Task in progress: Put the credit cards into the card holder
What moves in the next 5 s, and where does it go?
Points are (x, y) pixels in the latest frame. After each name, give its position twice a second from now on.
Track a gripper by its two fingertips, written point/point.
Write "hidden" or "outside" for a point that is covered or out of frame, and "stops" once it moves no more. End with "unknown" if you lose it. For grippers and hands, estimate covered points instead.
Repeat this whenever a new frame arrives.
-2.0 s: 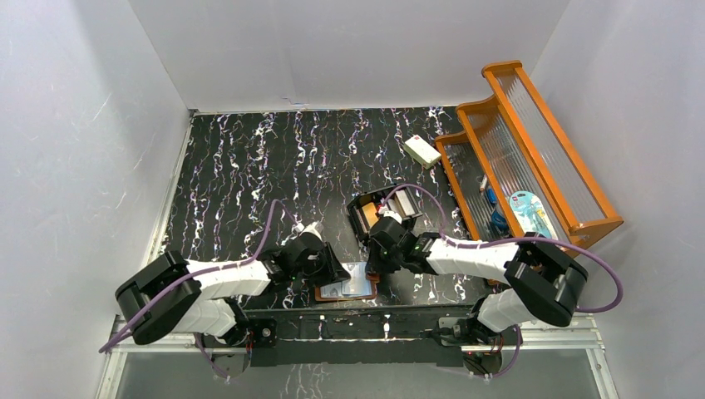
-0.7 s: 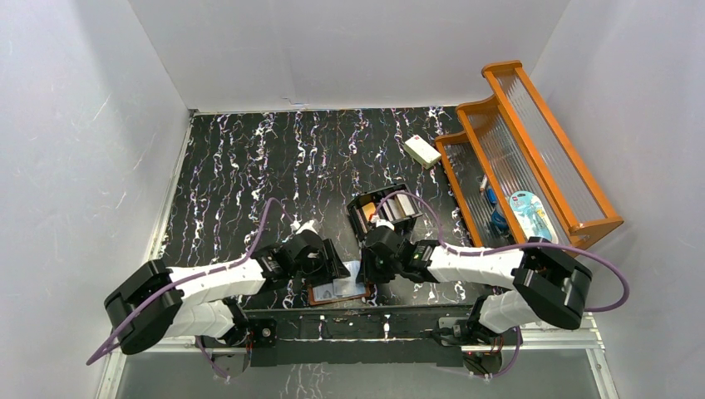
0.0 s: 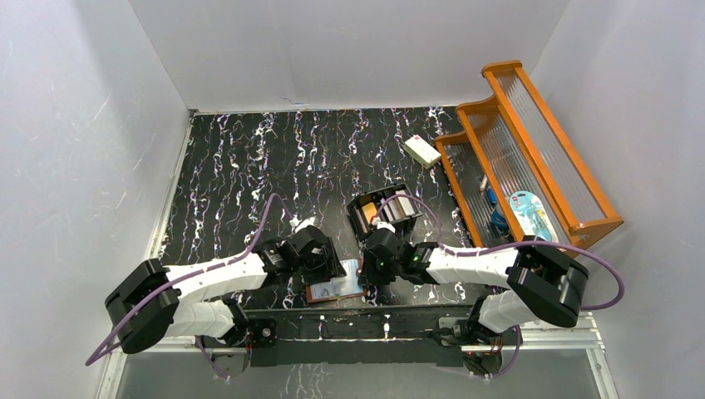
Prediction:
robot's left gripper: (329, 277)/(344, 272) (336, 276)/(350, 272) (339, 268)/(354, 263) (332, 276)/(347, 271) (325, 264)/(343, 259) (302, 269)/(321, 264) (295, 279)/(315, 273) (305, 280)/(321, 276) (312, 281)/(320, 278) (310, 280)/(322, 276) (313, 279)/(314, 278)
robot's right gripper: (359, 281)/(362, 281) (357, 281)/(360, 281) (355, 281)/(360, 280) (349, 279)/(355, 279) (348, 277)/(354, 277) (341, 281)/(348, 281) (338, 277)/(347, 276) stops

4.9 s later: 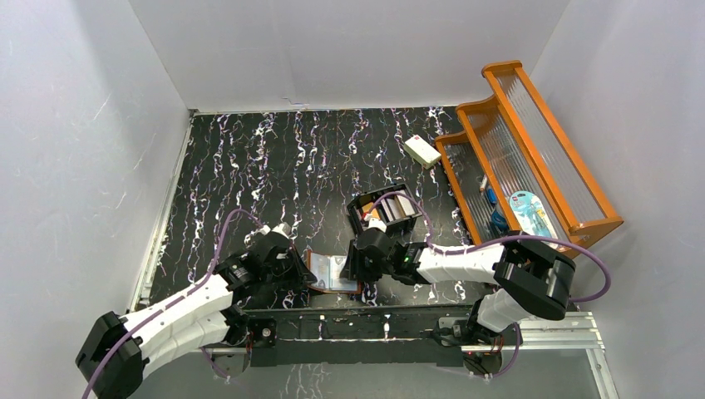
robot's right gripper: (341, 274)/(352, 275) (335, 273)/(345, 274) (345, 272)/(357, 273) (344, 271)/(355, 272) (336, 269)/(347, 269) (328, 269)/(338, 269) (324, 270)/(332, 270) (341, 271)/(345, 271) (351, 272)/(357, 272) (348, 255)/(360, 253) (378, 207)/(394, 203)

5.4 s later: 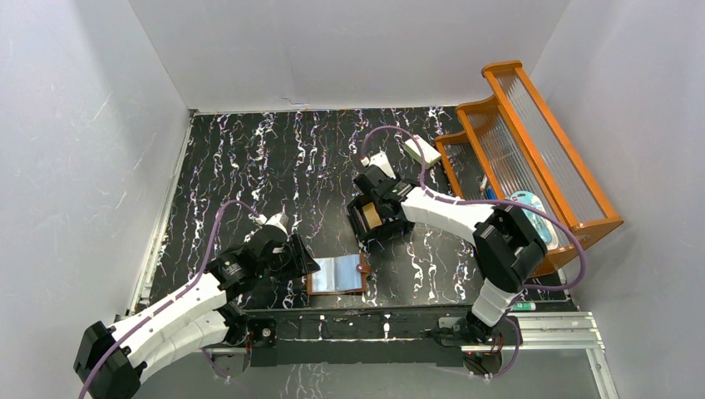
gold credit card with black stripe: (370, 214) (372, 215) (373, 215) (374, 216) (374, 215) (374, 213) (368, 220) (353, 244) (341, 268) stops
robot's left gripper: (306, 271)/(318, 266) (305, 271)/(317, 267) (305, 271)/(317, 267) (305, 272)/(317, 268) (305, 272)/(317, 268) (304, 277)/(316, 272) (298, 279)/(311, 273) (304, 281)/(311, 276) (305, 285)/(311, 282) stops
robot's right gripper: (390, 207)/(403, 202) (397, 206)/(408, 200) (403, 201)/(408, 199) (404, 199)/(407, 197) (401, 197)/(401, 197) (397, 194)/(397, 194) (377, 205)/(377, 205) (350, 252)/(350, 252) (346, 259)/(346, 259) stops

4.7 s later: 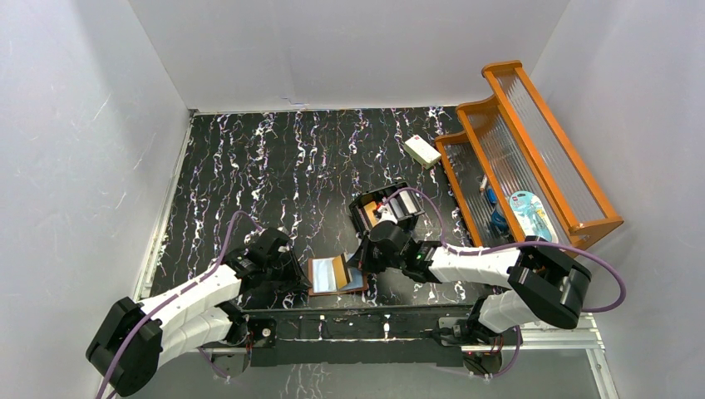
gold credit card with black stripe: (342, 271) (341, 271) (338, 271) (335, 271) (330, 272) (326, 274) stops
robot's left gripper: (308, 285)/(310, 284) (308, 285)/(311, 284) (309, 285)/(311, 284) (310, 286)/(312, 285) (310, 285)/(312, 284) (310, 285)/(313, 284) (305, 281)/(311, 279) (310, 278)/(313, 276) (312, 278)/(314, 277) (308, 274)/(314, 271) (299, 266)/(316, 261)
robot's right gripper: (348, 263)/(348, 263) (348, 265)/(348, 265) (345, 265)/(345, 265) (344, 266)/(344, 266) (340, 268)/(341, 268) (333, 273)/(336, 273) (336, 266)/(345, 266) (337, 270)/(346, 269) (332, 271)/(336, 271) (335, 266)/(344, 265) (358, 213)/(373, 208)

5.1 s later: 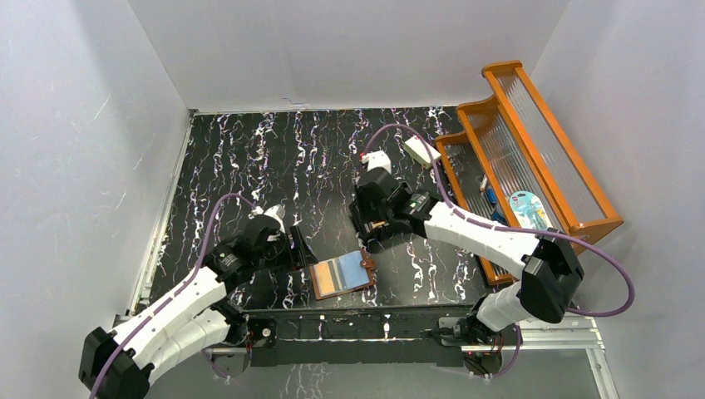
black credit card: hidden hidden hidden hidden hidden hidden hidden hidden (352, 218) (340, 227) (337, 231)
robot's left gripper: (299, 266)/(316, 260) (297, 262)/(315, 257) (297, 262)/(315, 257) (297, 262)/(315, 257) (297, 262)/(315, 257) (297, 262)/(315, 257) (298, 262)/(315, 257) (310, 257)/(323, 250) (320, 238)/(328, 231) (324, 234)/(331, 228) (329, 228)/(330, 228)
robot's right gripper: (362, 211)/(377, 206) (394, 196)/(407, 192) (398, 198)/(408, 193) (405, 199)/(411, 196) (408, 197)/(410, 196) (408, 195)/(408, 195) (402, 190)/(402, 190) (381, 191)/(381, 191) (352, 215)/(352, 215) (345, 221)/(345, 221) (345, 225)/(345, 225)

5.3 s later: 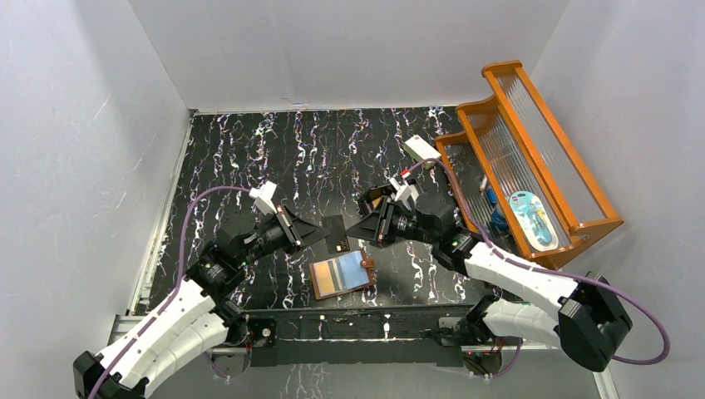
black credit card: (335, 234) (334, 261) (333, 269) (329, 275) stops
robot's left gripper: (329, 230)/(329, 230) (329, 258)/(330, 257) (329, 265)/(329, 264) (324, 271)/(325, 271) (321, 272)/(321, 271) (322, 269)/(322, 269) (323, 267)/(324, 267) (324, 268)/(325, 268) (322, 271)/(323, 270) stops
robot's right gripper: (347, 230)/(349, 231) (361, 252)/(370, 252) (364, 266)/(373, 264) (362, 272)/(369, 270) stops

